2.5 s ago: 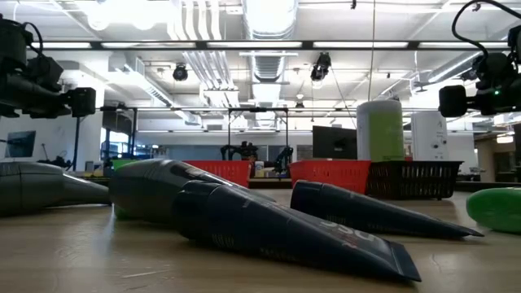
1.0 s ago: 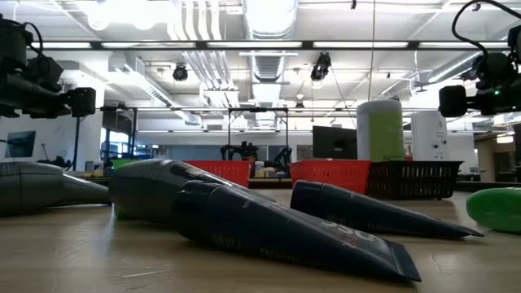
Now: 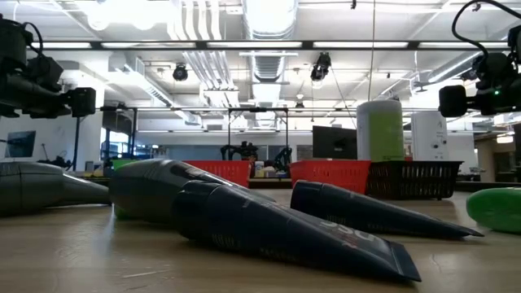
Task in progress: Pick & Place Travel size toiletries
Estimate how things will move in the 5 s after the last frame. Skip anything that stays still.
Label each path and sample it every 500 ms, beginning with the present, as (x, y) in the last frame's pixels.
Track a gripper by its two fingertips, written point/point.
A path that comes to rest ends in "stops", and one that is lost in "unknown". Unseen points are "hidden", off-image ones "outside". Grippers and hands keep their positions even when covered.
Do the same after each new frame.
robot's left gripper: (68, 113)/(89, 113) (68, 113)/(89, 113) (68, 113)/(89, 113) (68, 113)/(89, 113) (65, 109)/(85, 116) (67, 114)/(89, 112) (114, 94)/(122, 76) (174, 88)/(177, 71) (189, 86)/(186, 78) (179, 102)/(169, 93) (179, 103)/(169, 94)
robot's right gripper: (438, 109)/(467, 107) (438, 109)/(467, 107) (438, 108)/(467, 108) (413, 52)/(412, 82) outside/(383, 30) outside/(324, 41) (377, 34)/(360, 77) (376, 41)/(360, 82) (360, 37)/(352, 80) (519, 43)/(472, 102) outside

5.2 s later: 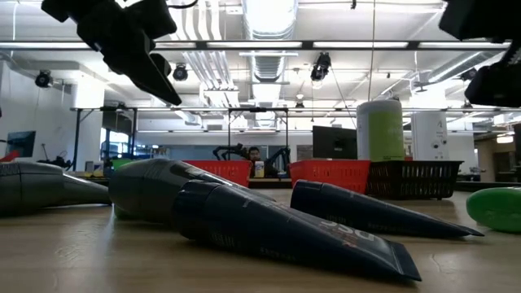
dark gray bottle with label: hidden hidden hidden hidden hidden hidden hidden hidden (460, 71) (389, 55) (387, 49)
robot's left gripper: (179, 103)/(169, 95) (176, 107)/(166, 100) (177, 107)/(167, 99) (177, 108)/(167, 100) (177, 108)/(167, 100) (177, 107)/(168, 99) (179, 105)/(171, 96) (200, 79)/(196, 64) (225, 24)/outside (237, 18)/(237, 10) (299, 7)/(292, 20)
robot's right gripper: outside outside outside outside outside outside outside outside (510, 59)/(497, 93) (380, 46)/(380, 81) (387, 22)/(383, 60)

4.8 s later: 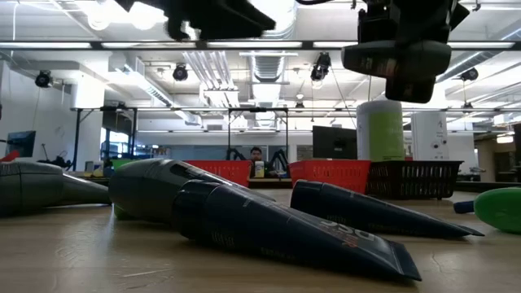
dark gray bottle with label: (396, 59) (373, 34) (357, 22) (344, 14) (330, 5) (317, 31) (262, 70) (196, 91) (163, 115) (155, 139) hidden
robot's left gripper: (277, 22)/(266, 31) (316, 7)/(309, 21) outside/(312, 13) outside outside (314, 8)/(310, 16) (266, 63)/(264, 70) (170, 72)/(177, 74) (146, 101)/(155, 96) (153, 126)/(163, 123) (151, 124)/(164, 121)
robot's right gripper: (399, 46)/(396, 82) (372, 11)/(368, 50) outside/(340, 34) outside/(330, 24) outside/(326, 21) outside/(342, 34) outside/(382, 40) (393, 1)/(403, 39) (386, 17)/(394, 51) stops

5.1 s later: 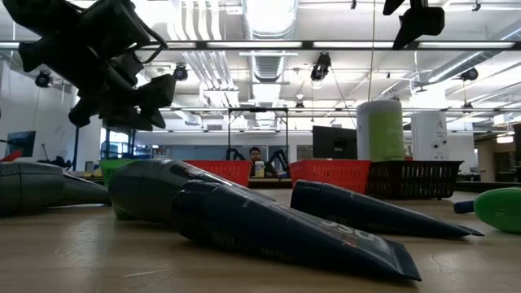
gray tapered bottle: (62, 189) (62, 189) (62, 189) (62, 189) (62, 189) (58, 188) (62, 184) (106, 162) (149, 141) hidden hidden
gray bottle with wide cap: (18, 188) (18, 188) (18, 188) (18, 188) (18, 188) (11, 187) (3, 185) stops
robot's left gripper: (153, 127)/(165, 124) (163, 132)/(169, 125) (158, 113)/(161, 100) (40, 140)/(41, 130) (29, 152)/(31, 138) (37, 189)/(28, 189) (52, 197)/(45, 200) (94, 125)/(104, 114) (154, 124)/(173, 118) (154, 152)/(174, 149) (152, 153)/(176, 149)
robot's right gripper: (386, 16)/(395, 50) (394, 21)/(402, 53) (395, 21)/(401, 53) (395, 21)/(402, 53) (395, 21)/(401, 53) (395, 21)/(401, 53) (396, 21)/(401, 53) (395, 22)/(401, 54) (394, 24)/(400, 54) stops

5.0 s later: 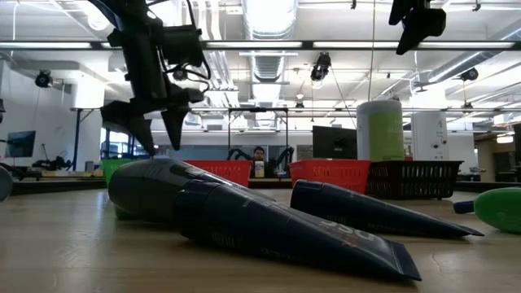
pen with blue cap: (484, 206) (484, 206) (484, 206) (484, 206) (484, 206) (485, 205) (489, 203) (448, 122) (409, 127) hidden hidden
robot's left gripper: (152, 153)/(176, 149) (163, 113)/(180, 101) (128, 75)/(112, 48) (127, 86)/(117, 60) (127, 86)/(119, 60) (133, 86)/(126, 63) (135, 86)/(128, 64) stops
robot's right gripper: (392, 26)/(399, 55) (392, 27)/(399, 55) (423, 6)/(418, 48) outside outside outside outside (500, 119)/(499, 122) (402, 137)/(407, 139) (405, 170)/(413, 172) (375, 111)/(392, 126)

